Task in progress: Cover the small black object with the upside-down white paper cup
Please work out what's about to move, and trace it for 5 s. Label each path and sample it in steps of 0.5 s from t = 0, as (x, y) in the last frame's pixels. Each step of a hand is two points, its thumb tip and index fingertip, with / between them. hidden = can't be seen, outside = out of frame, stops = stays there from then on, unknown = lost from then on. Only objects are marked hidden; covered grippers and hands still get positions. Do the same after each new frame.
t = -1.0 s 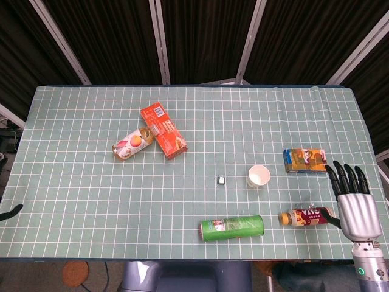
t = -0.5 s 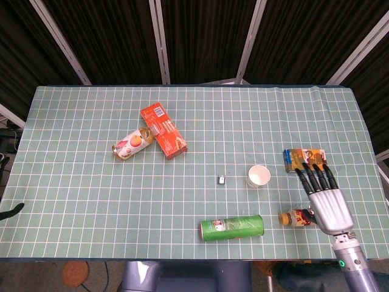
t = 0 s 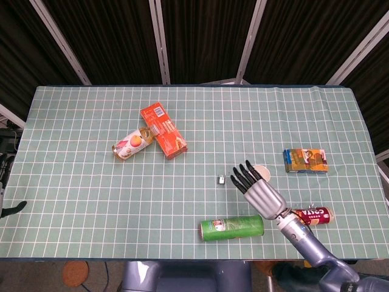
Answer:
white paper cup: (258, 176) (258, 176) (260, 175) (260, 176) (252, 177) (242, 180) (246, 178) stops
right robot hand: (253, 203)/(231, 176) (268, 190)/(230, 176) (277, 188)/(241, 172) (268, 185)/(243, 172) (254, 187)/(237, 169) (247, 188)/(232, 166) (255, 192)/(234, 162) (256, 192)/(230, 167) (258, 188)/(228, 170) (255, 186)/(230, 170) (250, 186)/(232, 172)

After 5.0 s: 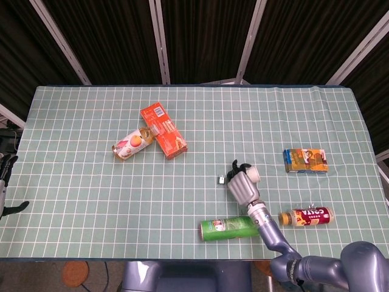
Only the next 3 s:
white paper cup: (247, 177) (239, 175) (223, 171) (214, 169) (216, 171) (219, 175) (224, 180)
right robot hand: (249, 186)/(232, 172) (237, 185)/(224, 169) (221, 181)/(212, 160) (211, 177)/(204, 158) (212, 179)/(207, 159) (216, 182)/(210, 159) (218, 185)/(212, 158)

